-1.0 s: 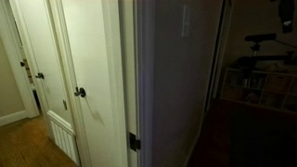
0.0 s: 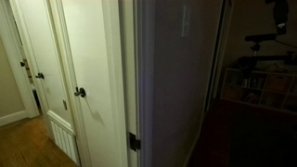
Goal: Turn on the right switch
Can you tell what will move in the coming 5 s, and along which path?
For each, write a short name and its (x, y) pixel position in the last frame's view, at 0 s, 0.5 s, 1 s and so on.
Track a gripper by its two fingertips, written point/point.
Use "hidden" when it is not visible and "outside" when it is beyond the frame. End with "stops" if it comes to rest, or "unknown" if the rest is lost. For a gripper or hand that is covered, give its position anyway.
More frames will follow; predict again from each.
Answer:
gripper: (280, 31)/(281, 35) (257, 36)/(252, 38) (239, 29)/(230, 28) (239, 27)/(231, 26) (231, 30)/(222, 29) (211, 34)/(202, 33) (199, 31)/(195, 30) (191, 32)/(190, 32) (189, 31)/(188, 31) (189, 30)/(188, 30) (189, 28)/(189, 27)

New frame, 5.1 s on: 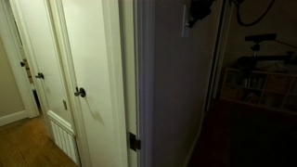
gripper: (189, 27)/(189, 27) (189, 26)/(189, 26) (190, 32)/(189, 32) (190, 37)/(189, 37) (189, 31)/(188, 30) (189, 30)/(188, 30) (189, 28)/(188, 28) (189, 23)/(189, 23) (193, 24)/(192, 24) (210, 33)/(210, 33) (225, 37)/(224, 36)

